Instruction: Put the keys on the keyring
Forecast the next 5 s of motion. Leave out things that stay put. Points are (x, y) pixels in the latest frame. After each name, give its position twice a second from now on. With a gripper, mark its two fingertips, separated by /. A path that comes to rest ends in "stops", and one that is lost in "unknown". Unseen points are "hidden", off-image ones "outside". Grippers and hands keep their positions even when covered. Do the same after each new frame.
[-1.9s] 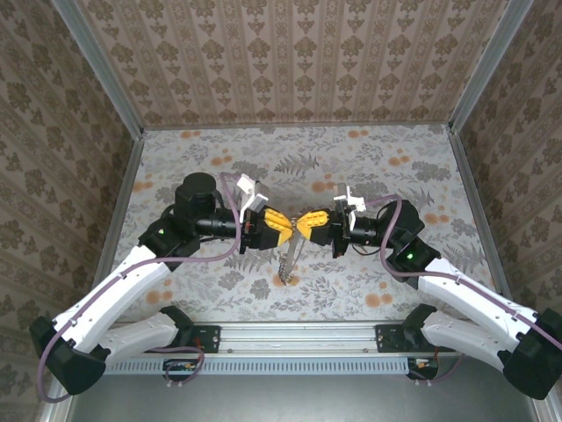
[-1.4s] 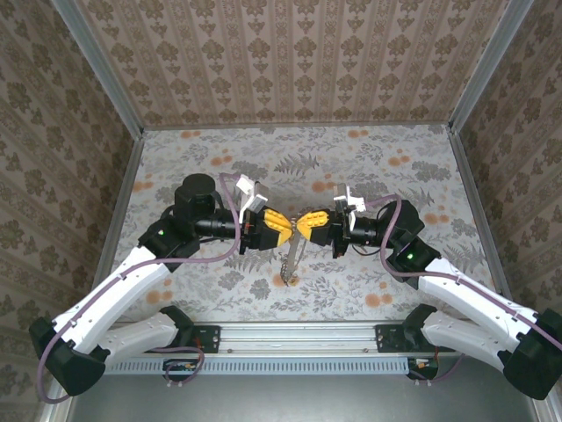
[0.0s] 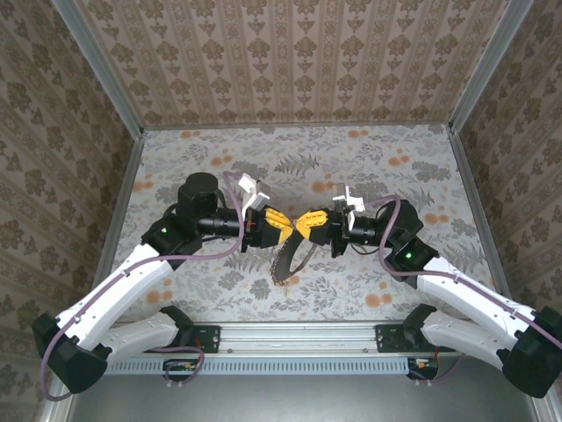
metal keyring plate with small rings: (294, 247) (291, 249) (289, 251) (290, 257) (292, 263) (295, 267) (287, 267) (289, 269) stops
key with yellow tag: (284, 287) (288, 292) (291, 296) (290, 297) (289, 298) (299, 303) (281, 301) (280, 305) (280, 310) (283, 309) (290, 312)
robot's left gripper: (291, 226)/(292, 232) (290, 227)/(290, 227) (288, 228)/(288, 228) (286, 247)/(286, 247) (287, 251)/(287, 251) (287, 254)/(287, 254) (287, 253)/(288, 254) (292, 252)/(292, 254) (295, 246)/(296, 251) (298, 247)/(298, 247) (294, 250)/(294, 250)
robot's right gripper: (296, 225)/(297, 224) (294, 221)/(294, 221) (301, 234)/(304, 216) (307, 249)/(312, 235) (296, 262)/(299, 247) (290, 259)/(291, 249) (293, 254)/(293, 253) (294, 254)/(295, 254) (297, 249)/(297, 248) (299, 246)/(299, 245) (302, 251)/(305, 234)

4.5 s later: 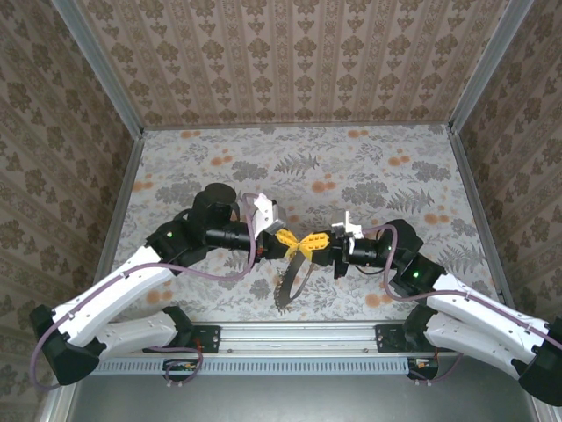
key with yellow tag: (283, 309) (290, 312) (312, 303) (289, 298) (287, 302) (300, 298) (300, 297) (292, 302) (292, 302) (297, 302) (305, 302)
robot's left gripper: (298, 247)/(298, 247) (294, 250)/(294, 250) (289, 254)/(289, 254) (290, 254)/(290, 254) (287, 256)/(287, 256) (285, 258)/(285, 258) (286, 257)/(286, 257) (286, 258)/(286, 258) (286, 259)/(286, 259) (286, 258)/(286, 258) (290, 257)/(290, 262)
robot's right gripper: (299, 246)/(299, 245) (302, 251)/(305, 235) (308, 263)/(313, 245) (299, 264)/(303, 248) (291, 263)/(293, 251) (288, 263)/(291, 250) (290, 268)/(292, 253) (288, 266)/(290, 257) (288, 264)/(289, 256) (289, 258)/(289, 258) (295, 259)/(295, 258)

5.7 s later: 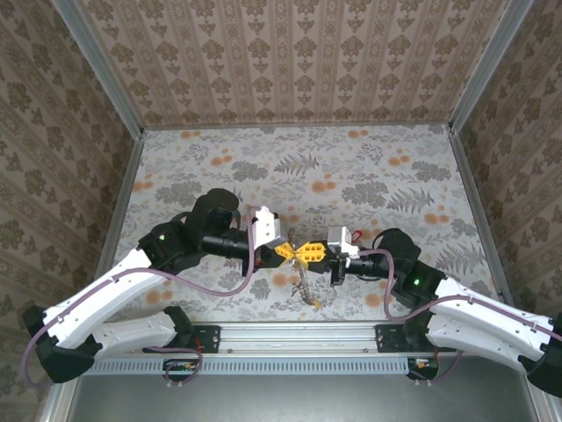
metal keyring plate with small rings: (300, 268) (300, 264) (300, 261) (295, 256) (286, 254) (281, 253) (280, 245) stops
key with yellow tag: (315, 302) (311, 297) (306, 294) (304, 286) (300, 286) (291, 290) (289, 278) (291, 276) stops
key with red tag: (357, 240) (357, 240) (357, 240) (357, 240) (357, 240) (357, 240) (357, 240) hidden hidden hidden (350, 251)
robot's left gripper: (292, 255)/(292, 256) (294, 250)/(294, 253) (296, 249)/(297, 251) (296, 246)/(296, 246) (280, 240)/(280, 240) (276, 238)/(276, 238) (275, 231)/(275, 231) stops
robot's right gripper: (296, 254)/(296, 253) (298, 251)/(298, 250) (299, 250)/(299, 249) (299, 254)/(303, 237) (338, 217)/(369, 207) (350, 234)/(372, 231) (344, 237)/(362, 235) (337, 240)/(354, 239) (332, 253)/(346, 251) (331, 243)/(345, 236) (338, 255)/(346, 246)

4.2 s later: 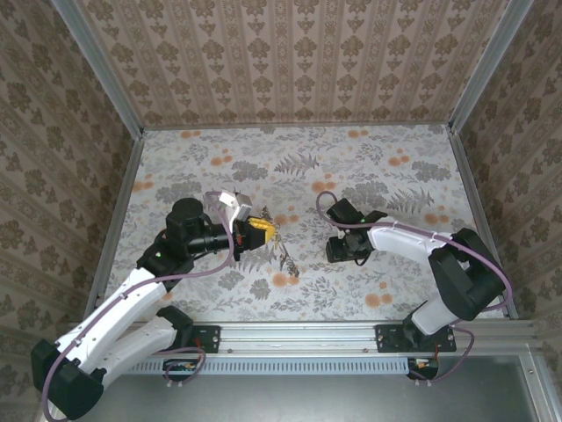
metal keyring plate with small rings: (279, 243) (279, 243) (279, 243) (279, 243) (278, 243) (278, 243) (278, 243) (278, 243) (273, 242) (267, 239) (266, 239)
key with yellow tag: (293, 273) (293, 276) (293, 277) (291, 276) (290, 275) (291, 273) (292, 273) (291, 274) (286, 275) (282, 268) (279, 273)
key with red tag: hidden (350, 251) (349, 252) (348, 252) (347, 252) (346, 251) (345, 251) hidden (313, 242) (328, 261) (328, 261)
robot's left gripper: (274, 229)/(274, 229) (274, 229)/(274, 229) (273, 230)/(273, 230) (273, 230)/(273, 230) (273, 230)/(273, 230) (273, 230)/(273, 230) (273, 230)/(273, 230) (272, 233)/(272, 233) (268, 226)/(268, 226) (262, 228)/(262, 228) (260, 225)/(260, 225)
robot's right gripper: (333, 256)/(347, 254) (332, 240)/(344, 231) (339, 260)/(346, 250) (341, 257)/(346, 249) (343, 258)/(346, 253) (340, 255)/(343, 250) (339, 251)/(340, 250) (333, 245)/(333, 244) (312, 235)/(313, 234) (326, 255)/(326, 254) (325, 254)/(333, 251)

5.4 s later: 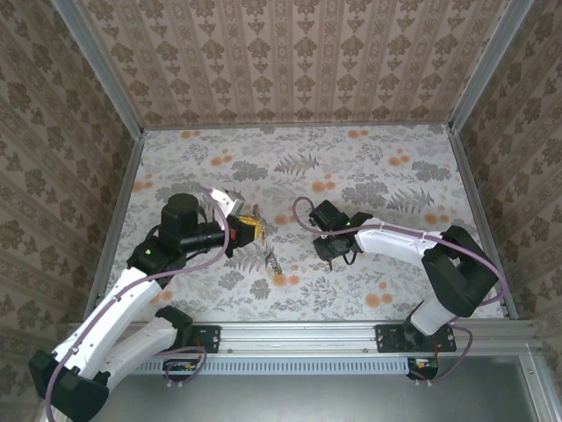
metal keyring plate with small rings: (266, 240) (267, 239) (266, 239) (267, 239) (272, 240) (281, 255) (288, 264) stops
key with yellow tag: (277, 270) (281, 269) (278, 268) (281, 267) (284, 273) (283, 294) (289, 298) stops
key with red tag: (328, 261) (328, 261) (328, 261) (325, 247) (318, 244) (306, 251) (296, 251) stops
robot's left gripper: (261, 226)/(261, 226) (261, 225)/(261, 226) (261, 225)/(261, 225) (260, 225)/(260, 225) (264, 227)/(264, 227) (281, 248)/(281, 248) stops
robot's right gripper: (322, 250)/(330, 246) (325, 252)/(331, 249) (325, 251)/(328, 250) (326, 248)/(327, 248) (319, 235)/(319, 235) (306, 243)/(306, 242) (296, 242)/(296, 241) stops

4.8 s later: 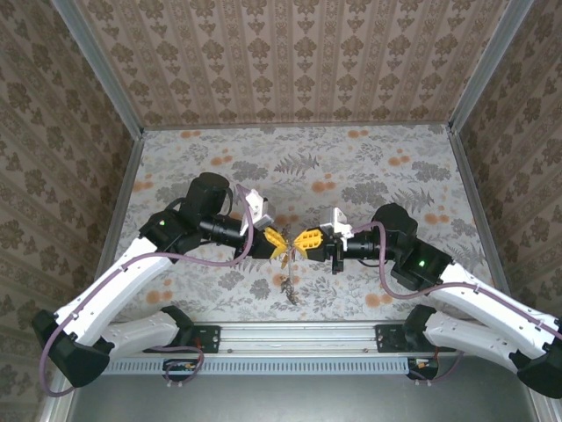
key with yellow tag: (292, 300) (289, 295) (290, 295) (286, 297) (285, 297) (287, 298) (287, 297) (286, 294) (284, 291) (287, 293) (301, 302)

